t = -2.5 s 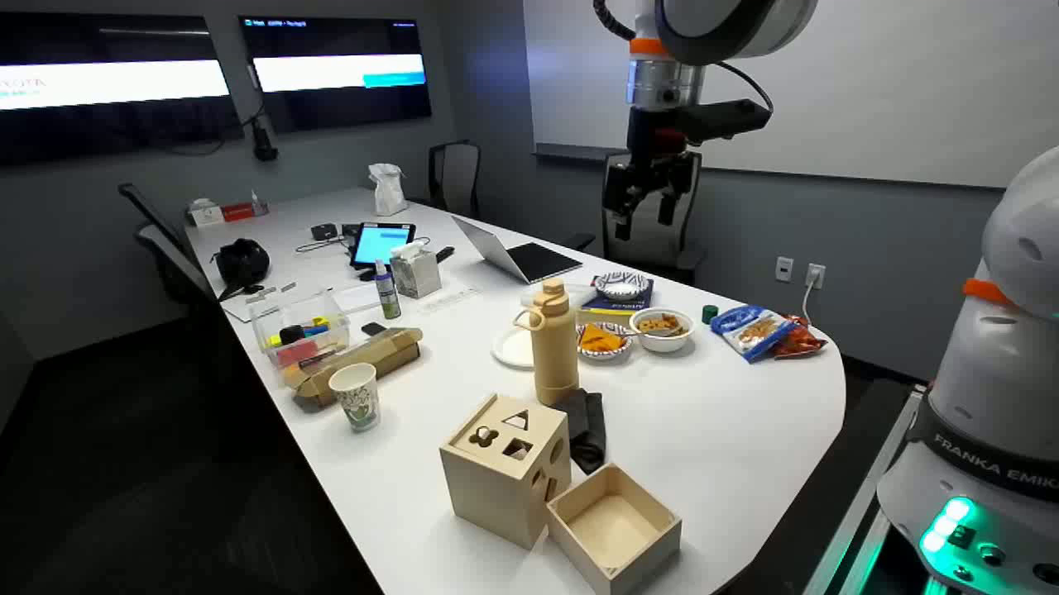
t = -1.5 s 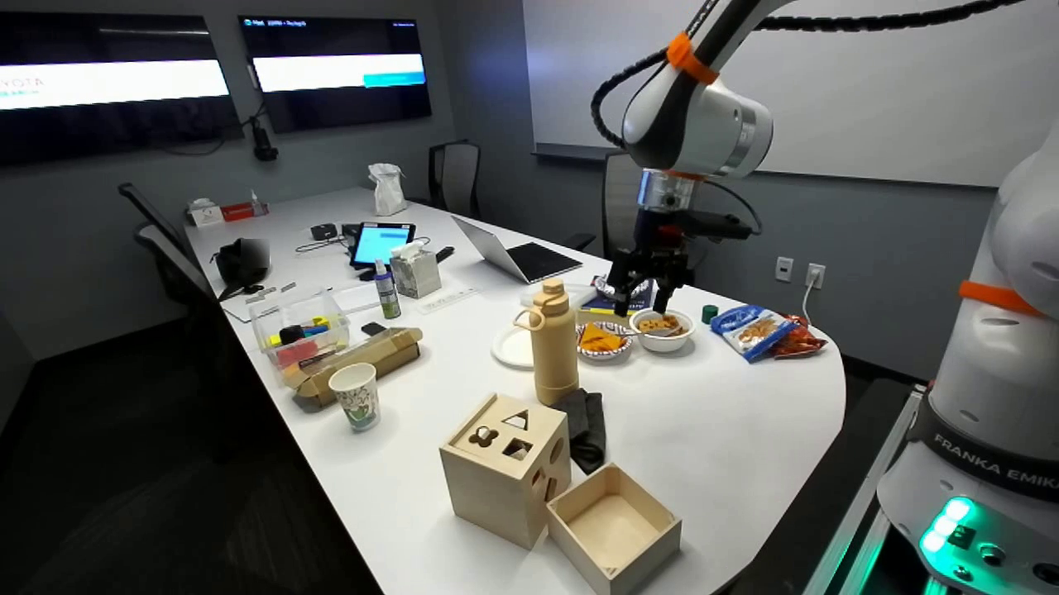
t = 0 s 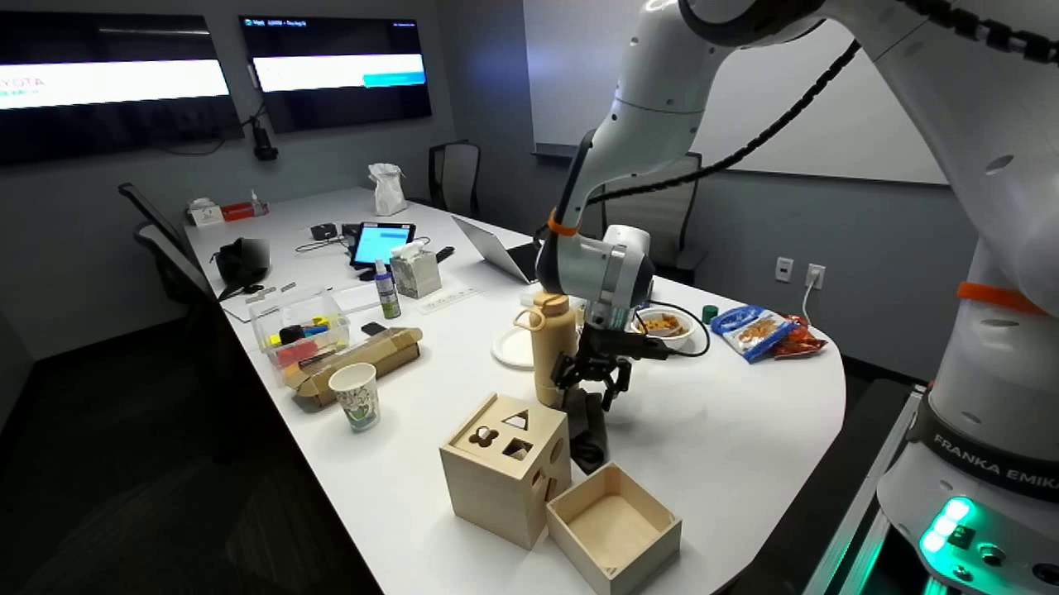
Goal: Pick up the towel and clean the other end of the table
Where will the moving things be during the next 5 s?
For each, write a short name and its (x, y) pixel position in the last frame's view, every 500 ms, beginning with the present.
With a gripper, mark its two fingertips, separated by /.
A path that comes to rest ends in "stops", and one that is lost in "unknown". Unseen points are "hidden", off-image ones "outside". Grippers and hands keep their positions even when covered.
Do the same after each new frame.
black towel: (581, 430) (582, 432) (582, 433) (628, 422) (672, 402) (641, 388) (629, 394) (658, 394) (675, 383) (661, 383) (693, 387)
gripper: (603, 410)/(563, 408) (596, 420)/(572, 418) (586, 418)/(581, 418) (646, 407)/(641, 407) (693, 387)/(688, 386) (668, 367)/(664, 367) (637, 377)/(633, 377) (685, 384)/(681, 384) (704, 369)/(700, 368) (678, 365)/(675, 365) (714, 378)/(710, 377)

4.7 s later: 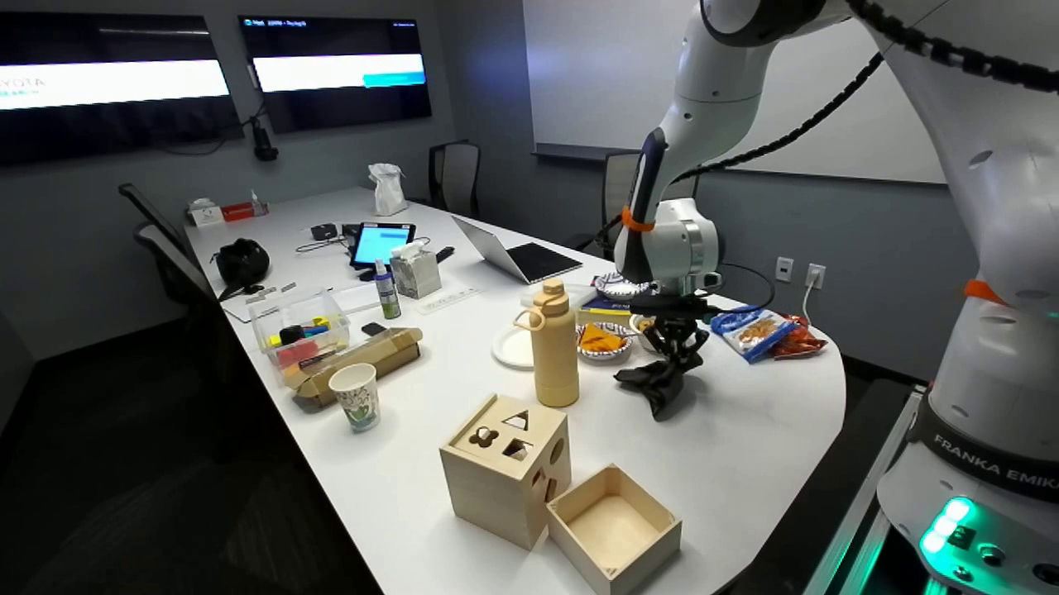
black towel: (655, 385) (711, 388) (702, 380) (690, 372) (689, 381) (716, 392) (717, 391) (699, 412) (691, 432) (733, 441) (705, 429)
gripper: (679, 372)/(675, 371) (739, 376)/(735, 375) (749, 366)/(746, 366) (712, 368)/(708, 367) (709, 380)/(705, 380) (745, 395)/(741, 395) (736, 388)/(732, 387) (689, 396)/(685, 395) (714, 424)/(709, 423) (762, 437)/(757, 435) (732, 423)/(728, 421)

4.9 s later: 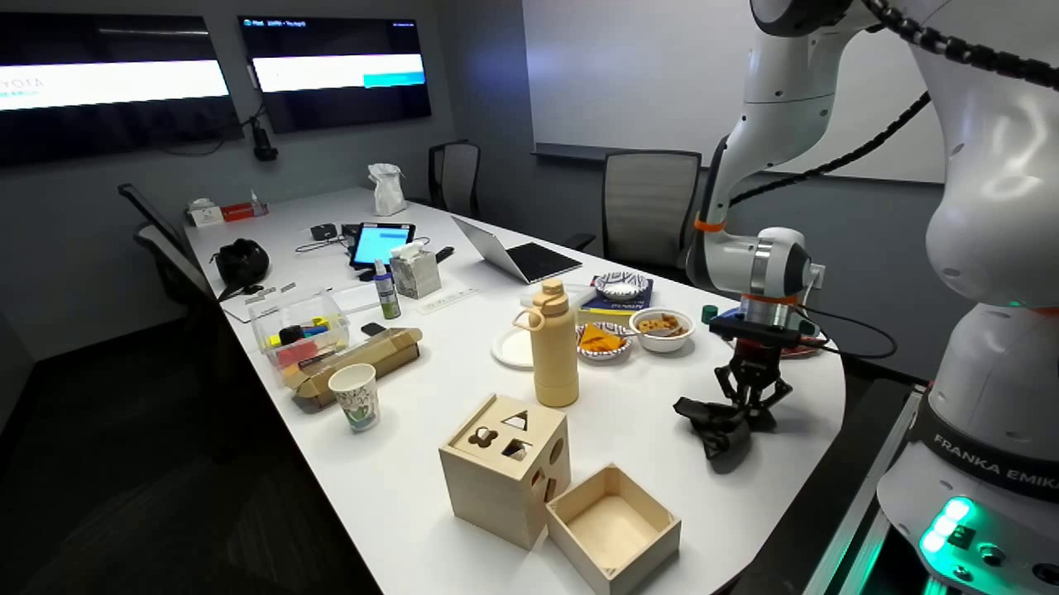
black towel: (720, 430) (668, 427) (659, 443) (679, 457) (666, 442) (645, 433) (634, 430) (645, 425) (649, 405) (638, 398) (642, 398)
gripper: (746, 427)/(741, 426) (690, 422)/(686, 421) (682, 434)/(677, 433) (711, 452)/(706, 451) (704, 440)/(700, 439) (660, 419)/(656, 419) (653, 419)/(648, 419) (664, 416)/(660, 416) (667, 398)/(663, 398) (656, 391)/(652, 391) (659, 393)/(655, 392)

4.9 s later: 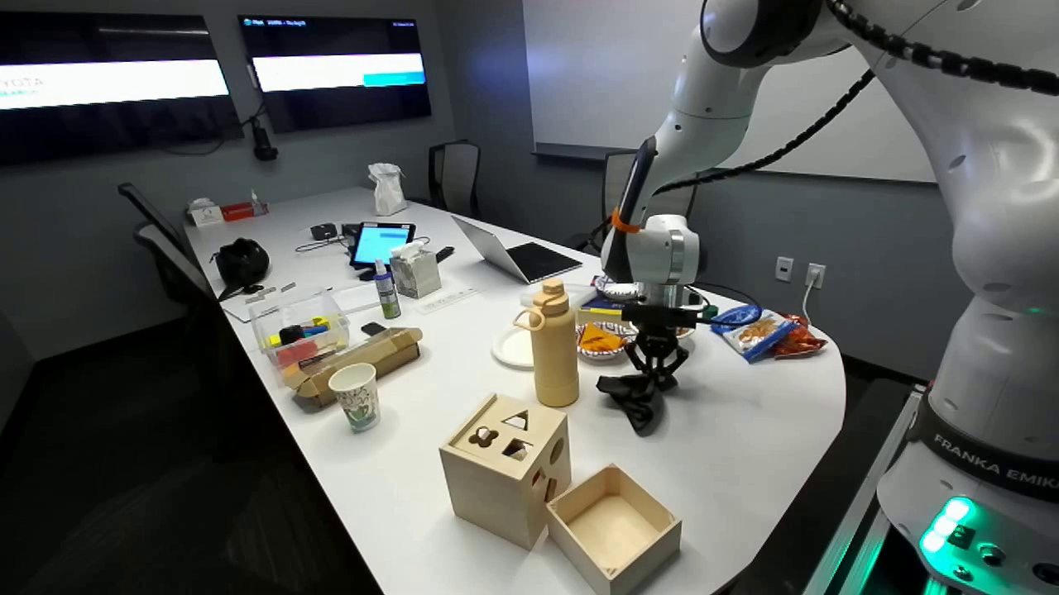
black towel: (635, 397) (663, 400) (703, 391) (700, 383) (659, 391) (631, 408) (610, 429) (597, 435) stops
gripper: (655, 392)/(651, 391) (688, 399)/(683, 398) (742, 397)/(738, 396) (727, 381)/(724, 379) (668, 387)/(664, 386) (652, 401)/(648, 400) (630, 415)/(626, 414) (615, 422)/(606, 421) (624, 417)/(590, 409) (655, 411)/(609, 405) (694, 382)/(645, 381)

